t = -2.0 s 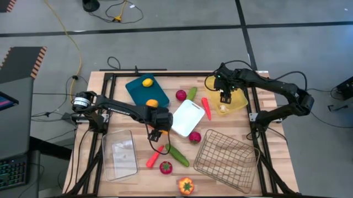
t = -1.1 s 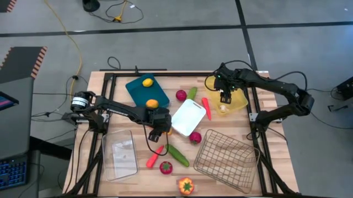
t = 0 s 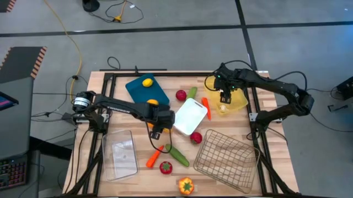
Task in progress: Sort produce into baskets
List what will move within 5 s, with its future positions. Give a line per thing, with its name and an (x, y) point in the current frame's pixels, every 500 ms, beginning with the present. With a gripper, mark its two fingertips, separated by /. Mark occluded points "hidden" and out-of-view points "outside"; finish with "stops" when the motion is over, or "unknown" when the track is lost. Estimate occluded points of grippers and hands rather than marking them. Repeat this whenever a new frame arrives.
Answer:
orange oval fruit: (168, 127) hidden hidden hidden hidden (155, 91) stops
robot's left gripper: (166, 121)/(164, 127) (160, 105)/(158, 111) (153, 91)/(153, 97) (153, 87)/(154, 96) (156, 90)/(155, 99) (165, 98)/(164, 108) (176, 124)/(173, 134) (175, 138)/(171, 147) (173, 143)/(169, 152) (172, 142)/(168, 151) (172, 146)/(169, 152)

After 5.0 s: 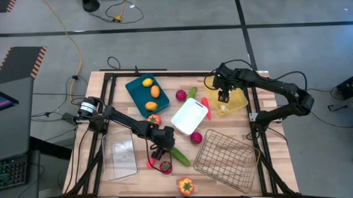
dark green cucumber: (178, 155) (178, 152) (164, 143) (152, 139) (145, 142) (136, 145) (128, 148) (119, 151) stops
robot's left gripper: (172, 146)/(169, 152) (170, 143)/(168, 147) (157, 134)/(155, 138) (141, 132)/(140, 136) (130, 138)/(131, 144) (108, 151)/(109, 156) (108, 147)/(110, 153) (107, 146)/(110, 154) (113, 141)/(116, 149) (128, 131)/(131, 138) (141, 122)/(143, 128)
robot's right gripper: (219, 92)/(221, 83) (219, 92)/(221, 84) (219, 92)/(221, 84) (219, 92)/(221, 84) (219, 92)/(221, 84) (219, 92)/(221, 84) (219, 92)/(221, 84) (219, 92)/(221, 84) (219, 91)/(223, 83) (214, 106)/(219, 99) (211, 114)/(216, 107)

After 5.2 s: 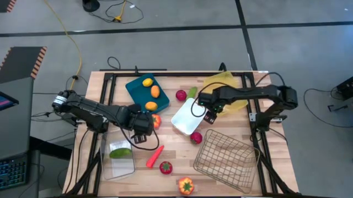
carrot: hidden hidden hidden hidden hidden hidden hidden hidden (211, 135) (214, 153) (214, 158)
robot's left gripper: (144, 121)/(145, 128) (145, 121)/(146, 128) (145, 121)/(146, 128) (145, 121)/(146, 128) (145, 121)/(147, 128) (146, 121)/(147, 128) (148, 122)/(149, 129) (154, 123)/(155, 130) (158, 127)/(160, 134) (157, 135)/(159, 142) (158, 144)/(160, 150)
robot's right gripper: (211, 116)/(216, 108) (207, 117)/(212, 110) (208, 120)/(213, 112) (208, 119)/(211, 114) (211, 118)/(212, 116) (210, 117)/(212, 115) (213, 112)/(214, 109) (215, 113)/(216, 110) (225, 145)/(224, 142) (228, 155)/(226, 150) (228, 157)/(226, 147)

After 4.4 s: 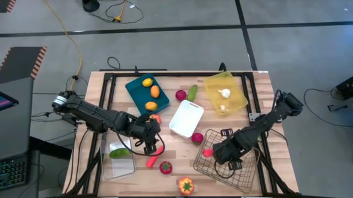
carrot: (215, 152) (214, 157) (214, 161) (214, 160) (213, 160) (214, 160) (214, 160) stops
carrot: (154, 157) (154, 157) (154, 157) (154, 156) (161, 149) (187, 143) (208, 145) (211, 147) stops
robot's left gripper: (157, 133)/(159, 140) (157, 142)/(160, 148) (158, 147)/(161, 153) (159, 148)/(161, 152) (167, 145)/(167, 146) (197, 135)/(198, 137) (217, 143)/(218, 145) (219, 141)/(220, 148) (204, 121)/(205, 130) (176, 93)/(178, 102) (156, 78)/(159, 86)
robot's right gripper: (228, 155)/(227, 150) (228, 157)/(226, 147) (228, 157)/(226, 148) (228, 157)/(226, 147) (227, 146)/(225, 137) (222, 122)/(222, 112) (217, 101)/(219, 92) (212, 91)/(215, 83) (205, 80)/(210, 73) (196, 78)/(203, 76) (190, 86)/(197, 85)

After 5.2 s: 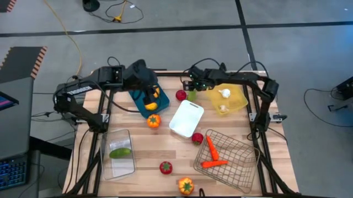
light green cucumber: (192, 94) (191, 94) (191, 94) (191, 94) (191, 95) (191, 95) (191, 95) (191, 95) (189, 96) (188, 96) (183, 93)
robot's left gripper: (156, 77)/(158, 86) (157, 78)/(158, 86) (158, 79)/(159, 88) (154, 77)/(155, 85) (137, 73)/(140, 82) (128, 74)/(131, 82) (128, 74)/(131, 82) (128, 74)/(131, 82) (128, 74)/(131, 83) (128, 74)/(131, 83) (139, 82)/(141, 90)
robot's right gripper: (189, 88)/(196, 88) (189, 91)/(196, 92) (189, 93)/(196, 93) (191, 93)/(194, 93) (191, 88)/(194, 89) (190, 85)/(192, 85) (189, 86)/(193, 85) (187, 86)/(194, 85) (185, 95)/(192, 94) (185, 95)/(190, 93) (179, 87)/(183, 85)

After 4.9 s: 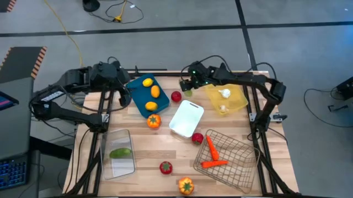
dark green cucumber: (120, 153) (120, 153) (120, 153) (120, 153) (121, 154) (121, 157) (122, 161) stops
light green cucumber: (187, 90) (165, 108) (144, 125) (128, 136) (122, 141) (120, 144) stops
robot's left gripper: (135, 79)/(138, 87) (144, 85)/(146, 93) (142, 80)/(145, 87) (143, 77)/(146, 84) (143, 77)/(146, 84) (143, 77)/(146, 84) (143, 77)/(146, 85) (142, 75)/(147, 87) (141, 75)/(146, 88) (134, 74)/(140, 87) (143, 96)/(142, 110)
robot's right gripper: (182, 87)/(186, 86) (164, 103)/(167, 100) (144, 128)/(144, 123) (126, 138)/(126, 133) (120, 142)/(121, 136) (121, 142)/(122, 134) (123, 138)/(122, 132) (124, 132)/(123, 126) (127, 132)/(125, 127) (135, 128)/(134, 120) (167, 110)/(168, 99)

